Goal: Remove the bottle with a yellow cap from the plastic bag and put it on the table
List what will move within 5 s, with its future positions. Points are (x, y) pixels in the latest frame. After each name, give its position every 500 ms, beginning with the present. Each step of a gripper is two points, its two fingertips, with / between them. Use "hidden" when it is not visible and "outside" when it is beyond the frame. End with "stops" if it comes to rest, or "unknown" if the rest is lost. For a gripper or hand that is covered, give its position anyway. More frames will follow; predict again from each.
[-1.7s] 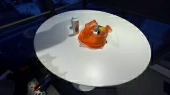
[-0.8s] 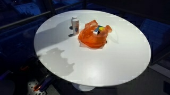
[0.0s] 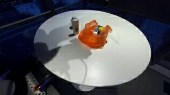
gripper: (105, 7)/(92, 4) (105, 14)/(95, 9) (105, 15)/(94, 11) (105, 19)/(95, 14) (107, 22)/(97, 17) (110, 24)/(100, 19) (110, 28)/(100, 23) (107, 28)/(97, 23) (104, 26)/(95, 23) (103, 26)/(93, 23) (102, 28)/(93, 25)

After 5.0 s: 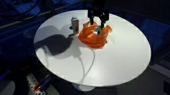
dark bottle with yellow cap: (101, 35) (101, 36) (101, 36) (101, 36) (100, 35) (100, 29) (100, 21) (98, 14) (92, 10) (88, 8) (87, 8)
gripper: (102, 28)/(93, 25) (104, 30)/(95, 27) (106, 32)/(96, 29) (106, 32)/(97, 29) (105, 32)/(100, 30) (106, 29)/(101, 28) (108, 18)/(102, 17) (102, 6)/(97, 5) (94, 0)/(89, 0) (92, 2)/(87, 2) (90, 2)/(85, 1)

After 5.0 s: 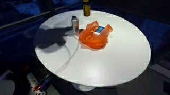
dark bottle with yellow cap: (87, 8) (80, 4) (74, 5) (71, 10) (68, 15) (69, 18) stops
gripper: (90, 2)/(85, 1) outside outside (73, 7)/(68, 6) (71, 12)/(66, 11) (72, 13)/(67, 13) (73, 14)/(67, 13) (76, 12)/(67, 10) (79, 7)/(70, 5) (80, 2)/outside outside

